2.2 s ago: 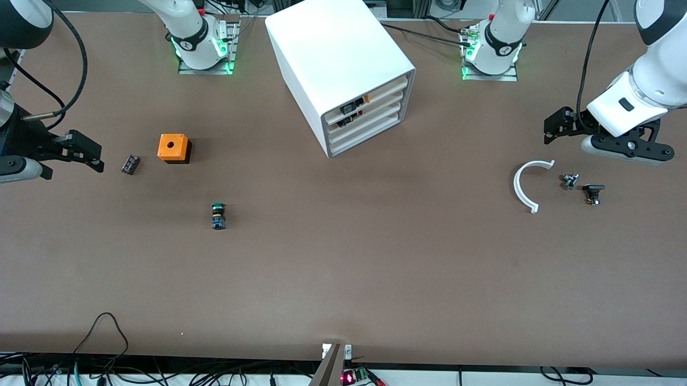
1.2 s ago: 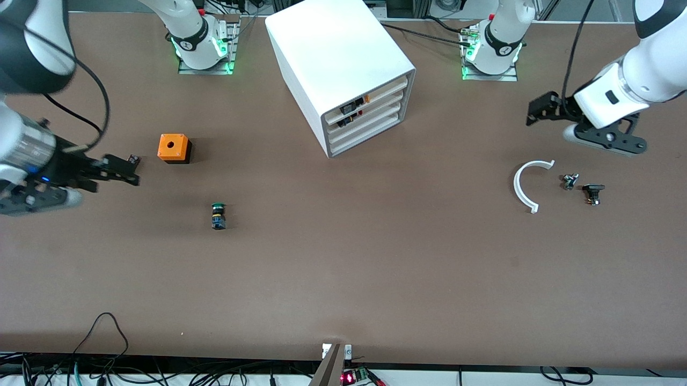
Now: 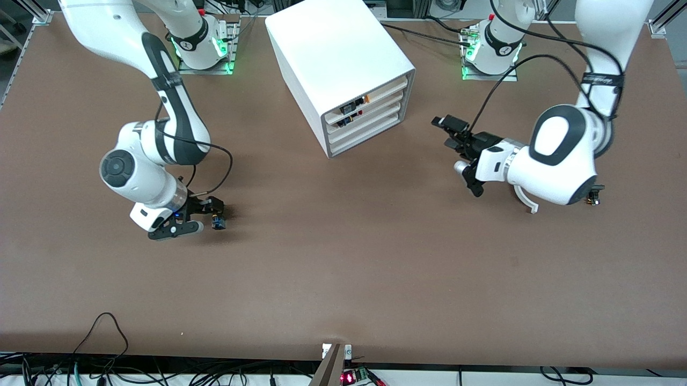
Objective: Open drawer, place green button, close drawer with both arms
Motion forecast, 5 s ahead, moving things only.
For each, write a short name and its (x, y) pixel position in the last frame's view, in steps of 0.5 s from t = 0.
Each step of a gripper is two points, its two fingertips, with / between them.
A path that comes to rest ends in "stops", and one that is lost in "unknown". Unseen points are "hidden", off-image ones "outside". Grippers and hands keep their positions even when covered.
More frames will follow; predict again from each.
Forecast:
green push button: (218, 217) (218, 217) (218, 217) (218, 217) (218, 216) (223, 212) (254, 202) (297, 190) (338, 179) (368, 178) (381, 179)
white drawer: (349, 106) (349, 106) (349, 106) (349, 106) (350, 108) (366, 128) (376, 141) (380, 146) stops
robot's left gripper: (432, 121)/(444, 141) (405, 133)/(411, 148) (385, 126)/(389, 136) (370, 116)/(372, 124) (371, 120)/(371, 123) (389, 148)/(390, 151) (403, 166)/(405, 170) (414, 159)/(420, 175) (451, 156)/(469, 172) (493, 159)/(525, 170) (521, 178)/(559, 187)
robot's right gripper: (189, 220)/(218, 214) (197, 225)/(224, 220) (211, 225)/(229, 221) (213, 225)/(223, 223) (213, 226)/(223, 224) (215, 221)/(226, 222) (246, 212)/(257, 216) (286, 198)/(297, 204) (328, 182)/(337, 189) (361, 185)/(369, 193) (375, 181)/(381, 189)

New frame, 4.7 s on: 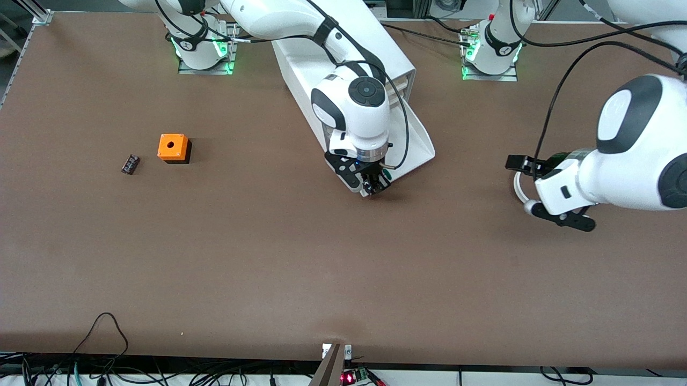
green push button: (377, 179) (383, 179) (378, 175) (376, 174) (376, 174) (376, 174) (376, 174) (374, 171) (365, 159) (349, 136) (347, 131)
white drawer: (380, 146) (380, 146) (380, 146) (380, 146) (380, 146) (380, 146) (380, 146) (378, 144) (369, 131) (352, 110) (349, 106)
robot's left gripper: (509, 165)/(544, 176) (521, 179)/(559, 188) (520, 178)/(558, 188) (516, 192)/(554, 199) (476, 217)/(509, 211) (430, 216)/(459, 205) (396, 205)/(423, 195) (382, 192)/(407, 182) (368, 175)/(393, 166) (355, 151)/(381, 143) (351, 142)/(377, 133)
robot's right gripper: (367, 184)/(374, 192) (376, 181)/(382, 188) (369, 178)/(387, 198) (328, 187)/(355, 205) (263, 202)/(297, 213) (186, 212)/(222, 216) (130, 210)/(167, 208) (93, 176)/(132, 173) (94, 161)/(135, 158) (72, 151)/(114, 149) (64, 149)/(106, 147)

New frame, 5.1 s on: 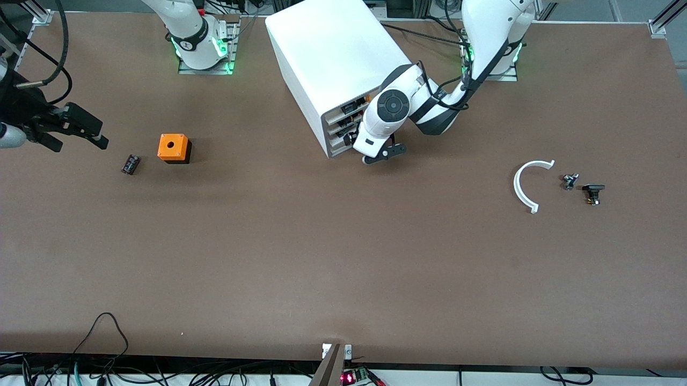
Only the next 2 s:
robot's left gripper: (351, 141)/(376, 133) (356, 142)/(381, 133) (403, 160)/(435, 155) (462, 162)/(501, 166) (543, 147)/(585, 157)

